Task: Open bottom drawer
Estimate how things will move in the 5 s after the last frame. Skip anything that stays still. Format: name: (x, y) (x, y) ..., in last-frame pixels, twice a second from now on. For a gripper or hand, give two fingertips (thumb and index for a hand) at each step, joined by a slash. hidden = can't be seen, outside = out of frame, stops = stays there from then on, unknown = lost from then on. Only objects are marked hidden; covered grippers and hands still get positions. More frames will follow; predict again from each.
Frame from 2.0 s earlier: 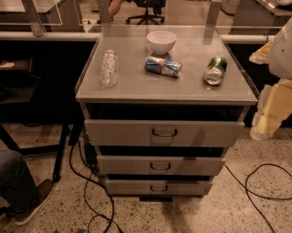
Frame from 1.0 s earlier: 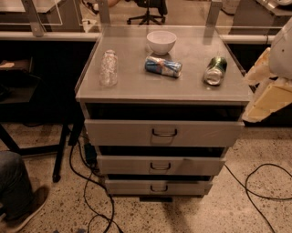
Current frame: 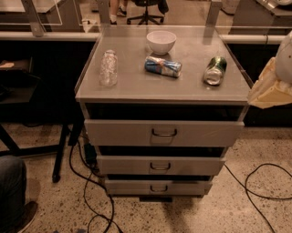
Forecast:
robot gripper with yellow fingers: (250, 103)/(248, 99) (240, 133)/(238, 128) (225, 160)/(223, 156) (221, 170)/(219, 166) (206, 181)/(205, 177) (190, 190)/(191, 186) (185, 192)/(185, 187) (181, 201)/(182, 197) (175, 207)/(176, 203) (174, 209)/(175, 205) (176, 213)/(177, 209)
human hand: outside (1, 171)/(2, 175) outside outside outside outside outside (1, 166)/(6, 171) (4, 163)/(10, 168) outside outside

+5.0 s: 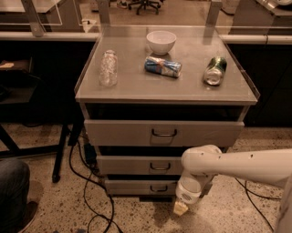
robot gripper with yellow fingers: (176, 213)/(177, 209) (175, 219)/(176, 215) (176, 221)/(177, 217) (176, 220)/(177, 216) (176, 218)/(177, 213) (174, 210)/(175, 206) (174, 209)/(175, 205) (172, 205)/(173, 201) (170, 204)/(171, 201) (168, 203)/(169, 200) (167, 203)/(169, 200)

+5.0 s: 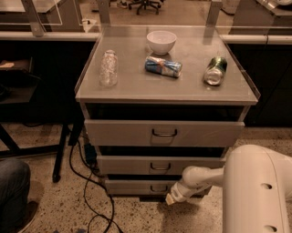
robot gripper with yellow fingers: (167, 203)/(169, 200) (161, 206)/(170, 196) (156, 209)/(172, 191) (155, 209)/(171, 191) (154, 209)/(169, 190) (152, 208)/(168, 190) (150, 208)/(166, 189) (149, 208)/(165, 189) (147, 209)/(163, 189) (146, 209)/(162, 189) (145, 211)/(162, 190)

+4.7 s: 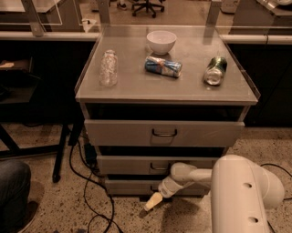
grey drawer with metal handle: (158, 187) (158, 187) (158, 188) (158, 189) (158, 189) (158, 189) (158, 189) (158, 190) (159, 191) stops
robot gripper with yellow fingers: (146, 209)/(162, 189) (145, 212)/(162, 191) (145, 214)/(162, 193) (145, 215)/(163, 195) (143, 213)/(162, 194) (142, 213)/(160, 194) (142, 215)/(160, 195) (142, 217)/(160, 196) (143, 219)/(162, 199) (146, 223)/(165, 203) (146, 230)/(166, 209)

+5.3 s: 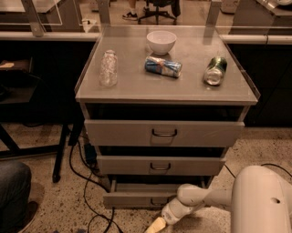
grey drawer with metal handle: (159, 193) (159, 193) (159, 193) (159, 193) (159, 192) (159, 191) (159, 192) (159, 193) (159, 195) (159, 197) (159, 199)
robot gripper with yellow fingers: (146, 231)/(166, 213) (144, 231)/(164, 210) (143, 229)/(161, 206) (142, 226)/(160, 203) (142, 224)/(159, 201) (143, 222)/(159, 199) (143, 222)/(159, 201) (144, 223)/(160, 203) (145, 225)/(161, 205) (145, 228)/(162, 209) (144, 231)/(162, 213)

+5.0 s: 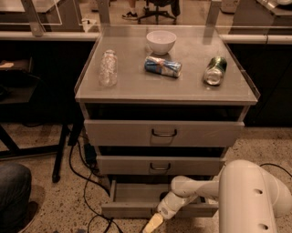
grey drawer with metal handle: (159, 199) (160, 200) (160, 200) (160, 203) (160, 204) (160, 206) stops
robot gripper with yellow fingers: (144, 231)/(162, 213) (145, 231)/(162, 214) (145, 231)/(162, 214) (146, 231)/(163, 219) (147, 231)/(164, 223) (151, 231)/(169, 230) (153, 231)/(170, 231) (153, 231)/(170, 231) (153, 231)/(171, 231) (157, 231)/(175, 227) (161, 231)/(178, 221)

